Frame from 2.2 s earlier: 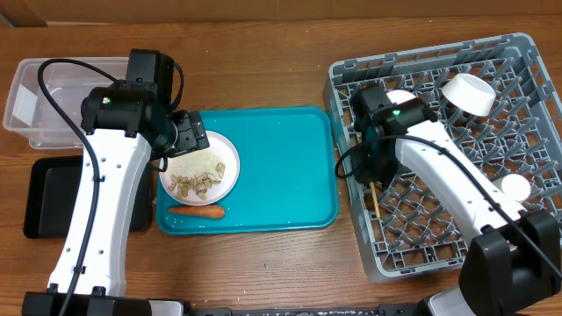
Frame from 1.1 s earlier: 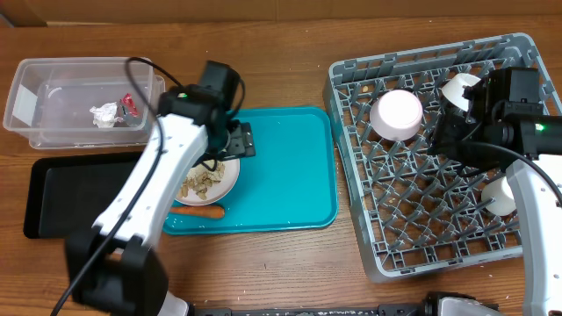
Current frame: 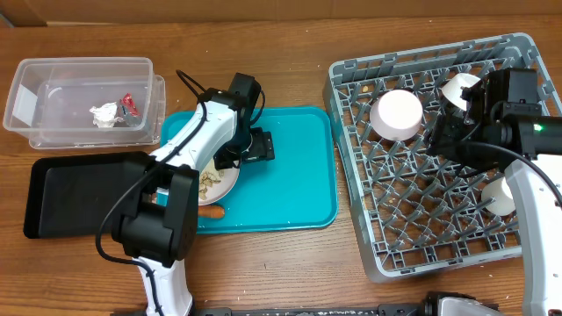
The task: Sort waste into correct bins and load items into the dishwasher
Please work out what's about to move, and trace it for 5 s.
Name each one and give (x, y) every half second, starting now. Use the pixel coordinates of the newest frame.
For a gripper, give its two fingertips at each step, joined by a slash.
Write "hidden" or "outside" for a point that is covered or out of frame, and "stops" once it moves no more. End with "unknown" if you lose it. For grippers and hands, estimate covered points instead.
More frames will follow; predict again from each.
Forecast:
white plate: (199, 168) (199, 168) (199, 168) (198, 168) (198, 169) (195, 168) (187, 165) (178, 163) (162, 168) (144, 176) (126, 183)
robot's left gripper: (233, 166)/(268, 159) (236, 170)/(270, 164) (226, 174)/(260, 169) (233, 172)/(249, 171) (237, 170)/(237, 170) (235, 161)/(235, 161) (231, 144)/(231, 144) (222, 158)/(222, 158) (197, 162)/(197, 162) (173, 183)/(173, 183) (165, 164)/(165, 164)

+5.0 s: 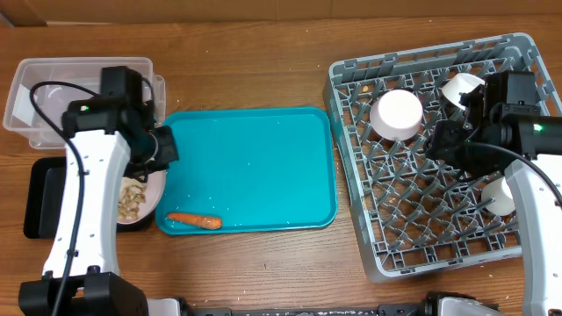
white plate: (126, 183) (113, 179) (99, 174) (94, 171) (92, 168) (91, 166) (95, 163) (100, 161) (104, 161) (144, 154) (219, 150)
robot's left gripper: (165, 164)/(165, 164) (140, 157)/(140, 157) (119, 153)/(120, 153) (104, 151)/(104, 151) (99, 149)/(99, 149) (95, 148)/(95, 148) (96, 148)/(96, 148) (99, 146)/(99, 146) (100, 146)/(100, 146) (145, 141)/(145, 141) (247, 136)/(247, 136)

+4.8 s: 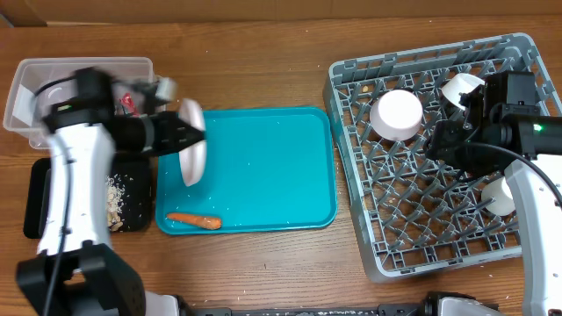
white plate: (192, 142) (259, 161) (268, 170) (267, 169) (267, 169) (267, 169) (267, 177) (314, 132) (446, 52) (497, 69) (465, 98)
robot's left gripper: (206, 135)/(206, 135) (289, 158)/(289, 158) (287, 167)/(304, 169) (191, 162)/(236, 154) (163, 164)/(206, 143) stops
robot's right gripper: (425, 148)/(450, 156) (425, 147)/(450, 156) (425, 148)/(451, 157) (407, 129)/(436, 138) (309, 149)/(337, 145) (299, 167)/(317, 166) (305, 172)/(305, 172) (351, 117)/(351, 117) (503, 76)/(504, 76) (519, 111)/(519, 111) (485, 125)/(487, 126)

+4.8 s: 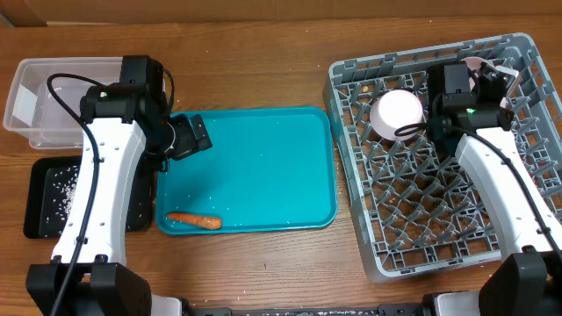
white plate: (480, 94) (442, 104) (438, 107) stops
robot's left gripper: (165, 166)/(207, 146) (165, 166)/(207, 146) (165, 170)/(207, 150) (184, 220)/(223, 195) (189, 229)/(222, 200) (194, 216)/(224, 186) (196, 229)/(226, 199) (198, 221)/(228, 191) (196, 232)/(227, 202) (198, 226)/(227, 196) (202, 224)/(230, 194)
robot's right gripper: (500, 123)/(501, 123) (424, 130)/(465, 139) (376, 124)/(424, 126) (361, 143)/(405, 141) (362, 144)/(406, 142) (362, 145)/(406, 142) (363, 148)/(407, 146) stops

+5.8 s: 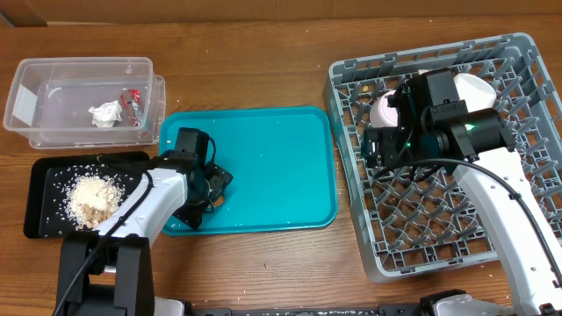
orange carrot: (198, 202) (196, 202) (193, 203) (170, 192) (104, 193) (101, 196) (105, 199) hidden hidden (104, 198) (104, 198)
robot's left gripper: (200, 217)/(222, 185) (198, 209)/(205, 197) (194, 203)/(199, 197) (173, 190)/(179, 185) (102, 195)/(106, 189) (102, 201)/(105, 195) (97, 207)/(108, 189) (129, 165)/(147, 145) (187, 202)/(216, 193) (179, 192)/(218, 187) (167, 199)/(215, 196)
robot's right gripper: (364, 152)/(408, 150) (364, 154)/(409, 152) (364, 156)/(409, 153) (365, 159)/(410, 157) (366, 161)/(411, 159) (366, 161)/(411, 159) (366, 161)/(411, 159) (358, 131)/(402, 130) (368, 146)/(410, 151) (388, 153)/(431, 161) (406, 171)/(452, 177)

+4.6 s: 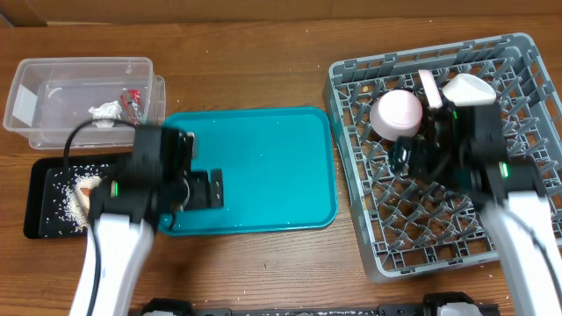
robot's left gripper: (177, 192)/(222, 189) (166, 199)/(214, 195) (166, 200)/(214, 195) (166, 200)/(214, 196) (166, 200)/(214, 196) (166, 200)/(214, 196) (166, 200)/(214, 196) (166, 200)/(214, 196) (166, 200)/(214, 196) (162, 209)/(210, 204) (159, 203)/(202, 196)
robot's right gripper: (391, 154)/(435, 161) (406, 171)/(452, 177) (401, 172)/(446, 179) (399, 173)/(444, 180) (415, 183)/(462, 187) (407, 180)/(451, 179) (398, 180)/(443, 174) stops

